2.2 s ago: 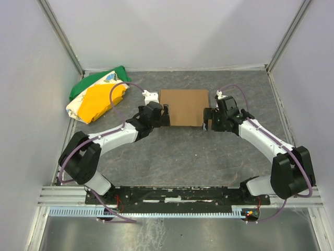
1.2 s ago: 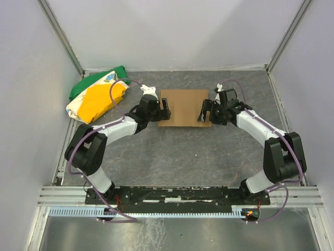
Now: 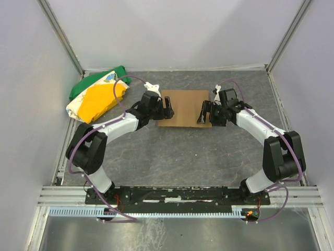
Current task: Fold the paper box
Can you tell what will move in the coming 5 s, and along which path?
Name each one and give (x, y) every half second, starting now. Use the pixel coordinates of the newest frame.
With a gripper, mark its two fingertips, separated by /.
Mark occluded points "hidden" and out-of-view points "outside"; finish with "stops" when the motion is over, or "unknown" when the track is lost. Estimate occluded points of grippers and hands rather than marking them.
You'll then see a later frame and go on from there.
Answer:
robot's right gripper: (197, 122)/(211, 124) (198, 122)/(211, 125) (198, 124)/(211, 127) (198, 125)/(211, 128) stops

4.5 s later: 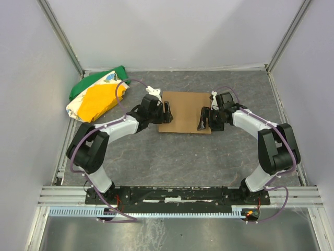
robot's left gripper: (161, 118)/(173, 118) (159, 117)/(173, 117) (159, 113)/(173, 112) (154, 120)/(167, 120) (154, 126)/(166, 126) (157, 128)/(168, 128) (157, 129)/(168, 129) (158, 129)/(168, 129) (158, 128)/(168, 128) (156, 130)/(165, 129) (156, 130)/(165, 130)

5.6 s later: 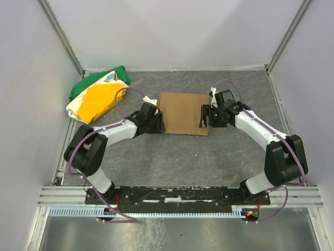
brown cardboard box: (183, 114) (183, 114) (183, 114) (183, 113) (183, 113) (183, 115) (184, 118) (186, 121) (188, 122) stops
robot's right gripper: (200, 126)/(213, 126) (196, 130)/(209, 129) (197, 131)/(210, 131) (197, 130)/(210, 130) (196, 129)/(208, 128) (196, 132)/(208, 132) (196, 134)/(207, 134) (198, 140)/(208, 142) (199, 140)/(208, 143) (205, 143)/(216, 144) (208, 140)/(219, 141)

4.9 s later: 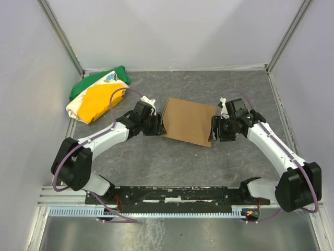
brown cardboard box: (189, 122) (188, 122) (184, 116) stops
robot's right gripper: (208, 140)/(219, 141) (201, 134)/(214, 136) (198, 121)/(211, 123) (201, 126)/(215, 128) (199, 132)/(212, 133) stops

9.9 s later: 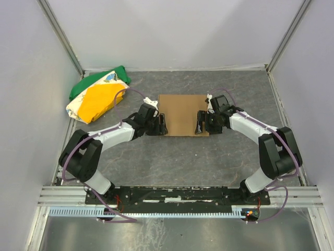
robot's left gripper: (157, 132)/(168, 132) (157, 131)/(167, 131) (155, 130)/(166, 130) (154, 131)/(164, 131) (161, 122)/(161, 122) (166, 132)/(166, 132) (162, 132)/(162, 132) (163, 127)/(163, 127) (166, 122)/(166, 122) (186, 126)/(187, 126) (193, 135)/(193, 135)
robot's right gripper: (195, 133)/(208, 134) (195, 133)/(208, 134) (197, 132)/(209, 133) (198, 134)/(210, 134) (204, 117)/(204, 117) (197, 116)/(197, 116) (197, 116)/(197, 116) (196, 115)/(196, 115) stops

